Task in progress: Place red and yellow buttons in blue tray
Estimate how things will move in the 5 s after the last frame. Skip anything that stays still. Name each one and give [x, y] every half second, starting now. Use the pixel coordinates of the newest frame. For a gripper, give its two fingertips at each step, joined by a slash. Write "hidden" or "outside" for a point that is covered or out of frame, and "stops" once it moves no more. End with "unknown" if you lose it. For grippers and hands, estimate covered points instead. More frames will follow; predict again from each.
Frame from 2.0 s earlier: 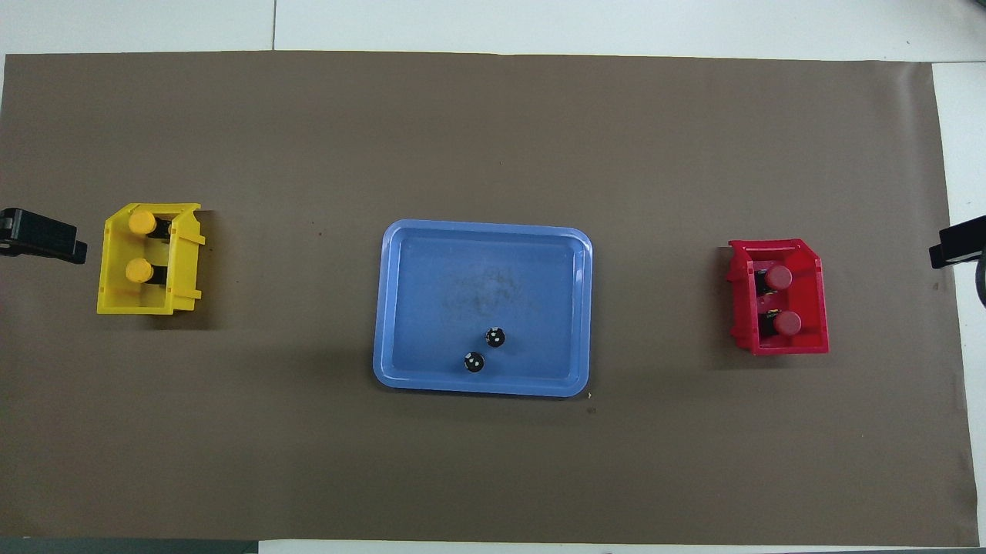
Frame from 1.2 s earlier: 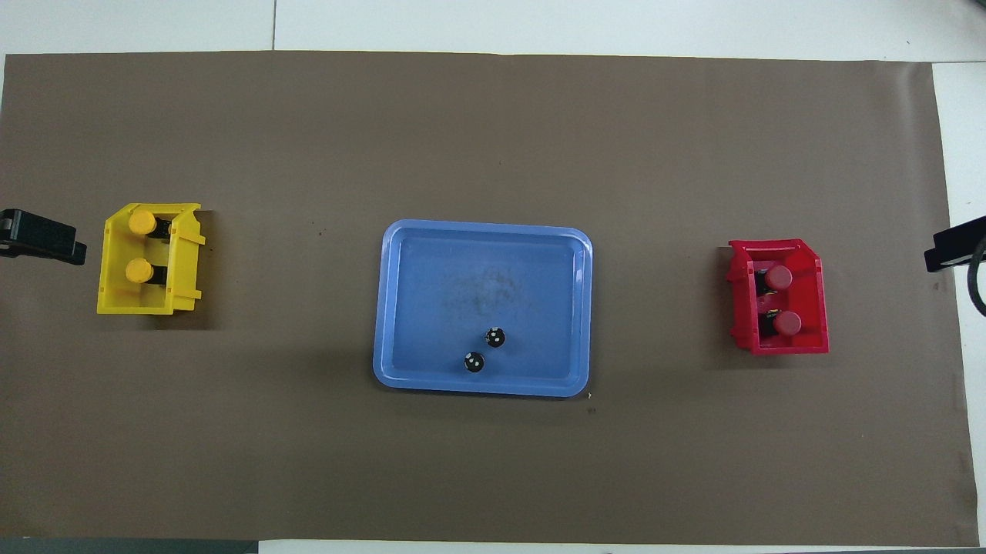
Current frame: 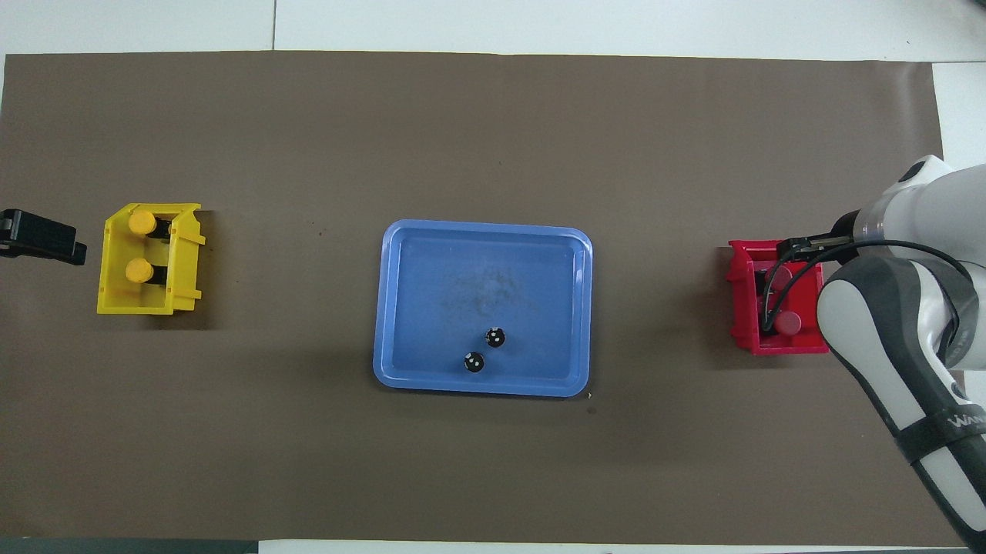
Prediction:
red button: [775, 279] [775, 279] [775, 279] [775, 279] [791, 264] [729, 229] hidden hidden hidden hidden [512, 289]
robot's left gripper: [74, 253]/outside [74, 253]/outside [74, 253]/outside [74, 253]/outside [74, 253]/outside [77, 254]/outside [118, 241]/[52, 243] [142, 217]/[95, 219] [152, 215]/[111, 216] [158, 215]/[118, 217] [154, 219]/[129, 220]
robot's right gripper: [820, 252]/[780, 255] [809, 257]/[771, 260] [799, 267]/[763, 270] [790, 271]/[761, 274] [801, 257]/[775, 259] [770, 210]/[740, 211] [597, 239]/[569, 237] [527, 277]/[502, 275] [523, 284]/[498, 283] [527, 271]/[489, 269] [689, 212]/[643, 211]

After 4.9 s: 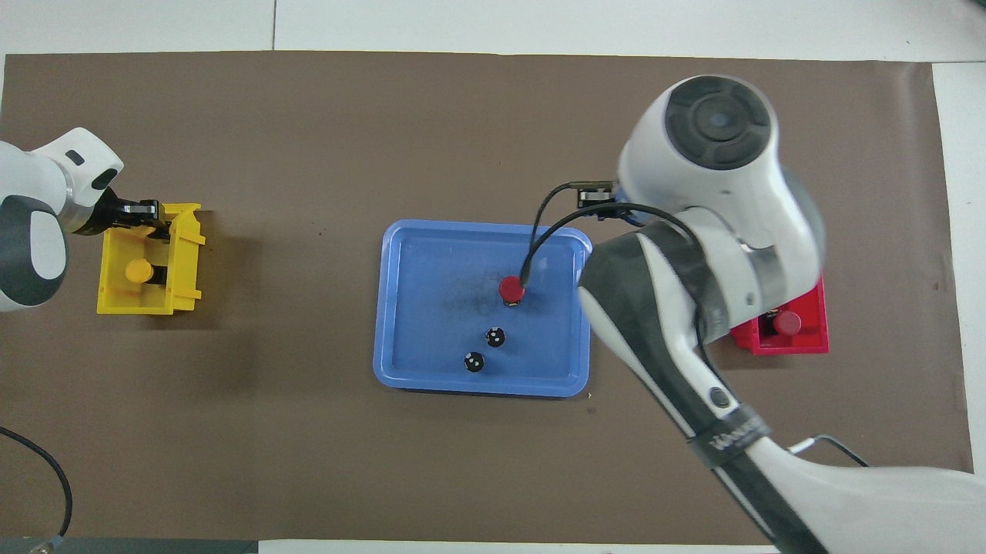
red button: [783, 323] [783, 323] [783, 323] [783, 323] [783, 323] [783, 323] [783, 320] [794, 296] [669, 257] [585, 258] hidden
yellow button: [148, 225] [141, 191] [373, 238] [458, 283] hidden [453, 286] stops
robot's left gripper: [157, 219]/[130, 220] [151, 173]/[120, 178] [413, 243]/[387, 250] [459, 270]/[433, 275] [461, 276]/[436, 281] [464, 272]/[411, 281] [314, 223]/[248, 230] [116, 216]/[51, 221] [137, 240]/[94, 244] [150, 259]/[109, 262] [154, 265]/[117, 268]
robot's right gripper: [640, 215]/[596, 213] [821, 265]/[775, 268] [826, 299]/[786, 302] [809, 306]/[776, 309] [807, 310]/[775, 314] [803, 313]/[772, 318] [797, 316]/[771, 320] [823, 286]/[795, 291] [699, 233]/[668, 234] [593, 248]/[565, 247] [573, 275]/[547, 275]

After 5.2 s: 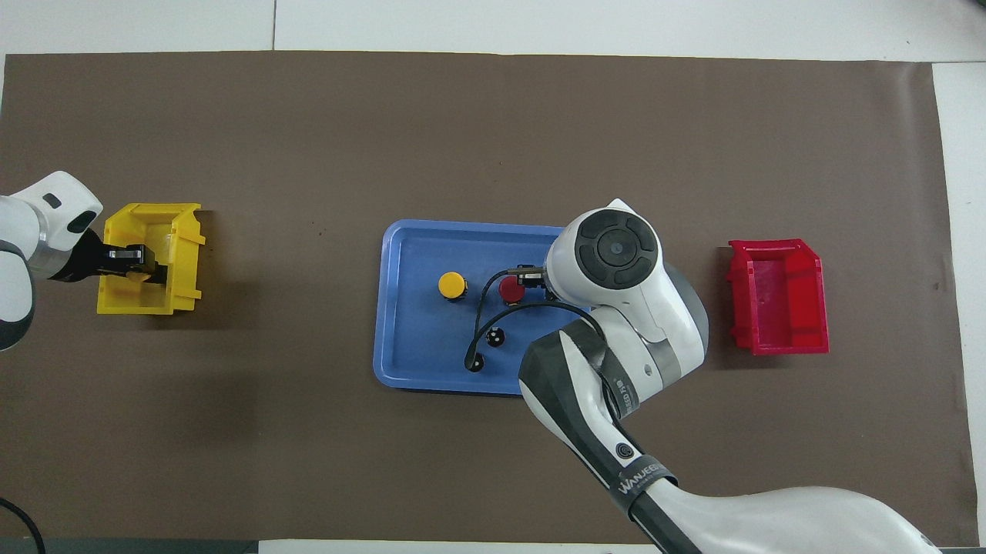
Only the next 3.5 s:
yellow button: [145, 272] [131, 241] [260, 257] [389, 273] [406, 278] stops
robot's left gripper: [150, 266]/[124, 268] [129, 229]/[100, 233] [372, 254]/[345, 257] [415, 267]/[390, 269] [413, 272]/[389, 274] [414, 275]/[386, 277] [385, 255]/[322, 262] [215, 241]/[136, 238]
robot's right gripper: [572, 280]/[546, 280] [583, 278]/[537, 276] [721, 225]/[651, 215] [961, 235]/[871, 218] outside/[915, 256] outside/[942, 262] outside/[951, 261] outside/[950, 262]

